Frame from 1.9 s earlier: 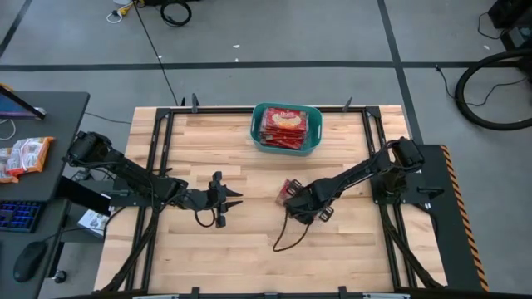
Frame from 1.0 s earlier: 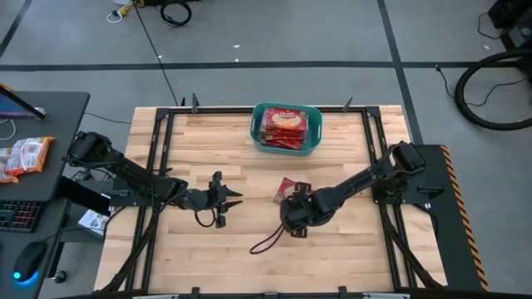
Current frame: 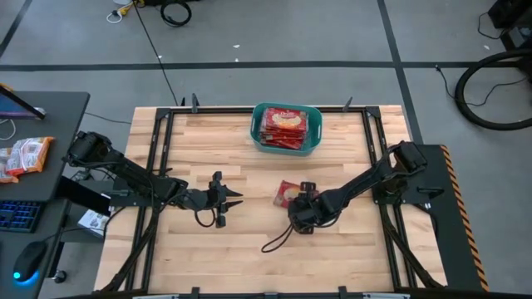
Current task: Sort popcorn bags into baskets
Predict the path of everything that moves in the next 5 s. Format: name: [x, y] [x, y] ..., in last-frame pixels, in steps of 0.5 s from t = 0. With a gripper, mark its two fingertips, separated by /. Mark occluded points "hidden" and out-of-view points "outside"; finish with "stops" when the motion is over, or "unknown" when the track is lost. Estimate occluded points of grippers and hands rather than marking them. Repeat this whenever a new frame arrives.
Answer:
red popcorn bag: [296, 199] [293, 198] [288, 173] [285, 140] [285, 121] [286, 118] stops
robot's left gripper: [243, 195]/[244, 201] [243, 195]/[244, 201] [243, 195]/[244, 201] [243, 195]/[244, 201] [243, 195]/[244, 201] [243, 195]/[244, 201] [243, 195]/[243, 201] [236, 194]/[237, 200] [227, 182]/[228, 187] [211, 167]/[211, 168] [204, 163]/[205, 163]
robot's right gripper: [298, 210]/[299, 201] [296, 206]/[296, 205] [290, 182]/[290, 181] [289, 145]/[289, 143] [290, 130]/[290, 129] [289, 124]/[289, 118] [288, 129]/[287, 120] [297, 137]/[299, 127] [304, 148]/[308, 140] [309, 154]/[312, 146] [318, 156]/[320, 148]

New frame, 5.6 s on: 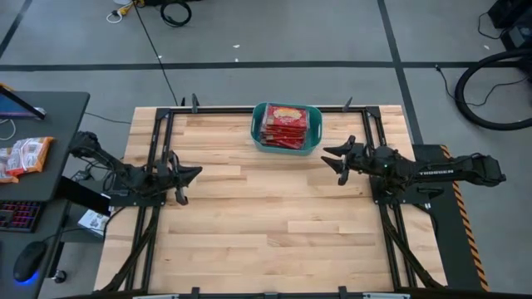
robot's left gripper: [202, 167]/[202, 168] [201, 165]/[201, 166] [194, 173]/[194, 173] stops
robot's right gripper: [321, 156]/[323, 148] [324, 155]/[326, 148] [334, 148]/[337, 141] [340, 137]/[343, 132] stops

